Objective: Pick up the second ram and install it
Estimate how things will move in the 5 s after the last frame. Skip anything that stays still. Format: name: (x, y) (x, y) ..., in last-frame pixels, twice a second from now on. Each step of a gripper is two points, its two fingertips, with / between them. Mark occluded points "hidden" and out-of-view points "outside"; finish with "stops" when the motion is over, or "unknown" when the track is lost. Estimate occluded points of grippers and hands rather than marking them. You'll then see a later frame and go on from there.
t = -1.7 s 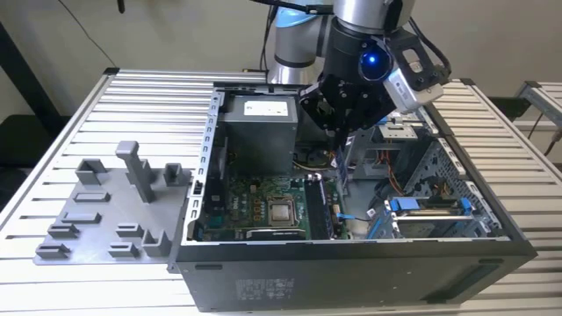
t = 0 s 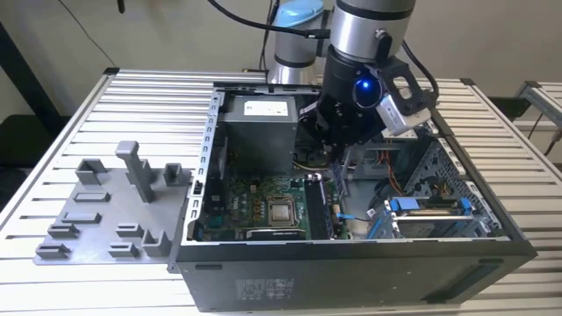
RAM stick: (338, 179) (335, 182) (333, 185) (330, 188) (328, 191) (325, 194) (323, 196) (321, 199) (320, 201) stops
gripper: (336, 160)/(333, 160) (334, 161)/(332, 161) (333, 165)/(330, 165) (330, 169)/(328, 169) (328, 172)/(325, 172) (326, 176)/(323, 176) (324, 179)/(321, 179) (322, 183)/(320, 183) (321, 187)/(319, 187) (320, 190)/(318, 190) (318, 193)/(316, 193)

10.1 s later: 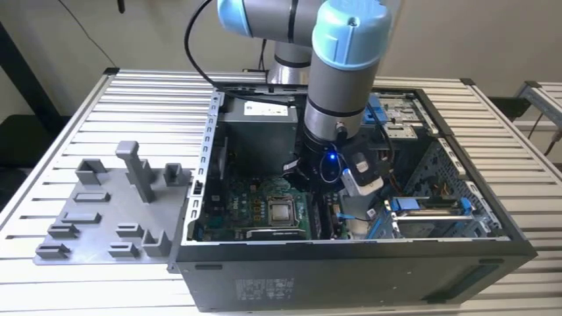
gripper: (317, 201)/(315, 201) (317, 201)/(315, 201) (317, 201)/(315, 201) (318, 201)/(315, 201) (318, 201)/(315, 201) (318, 201)/(315, 201) (317, 202)/(315, 202) (317, 202)/(315, 202) (320, 202)/(313, 202) (321, 195)/(314, 195) (323, 190)/(316, 190)

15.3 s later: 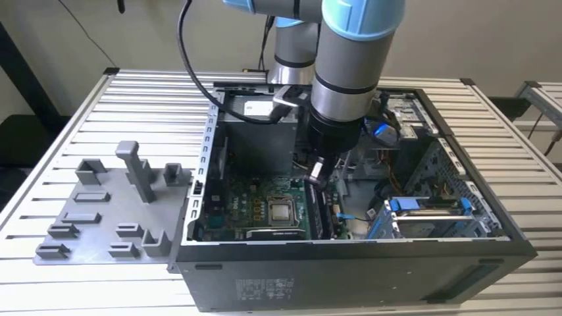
gripper: (320, 187)/(320, 188) (320, 187)/(320, 187) (320, 187)/(320, 187) (320, 187)/(320, 188) (319, 188)/(319, 189) (317, 190)/(317, 190) (317, 191)/(317, 191) (318, 196)/(318, 196) (318, 197)/(318, 198) stops

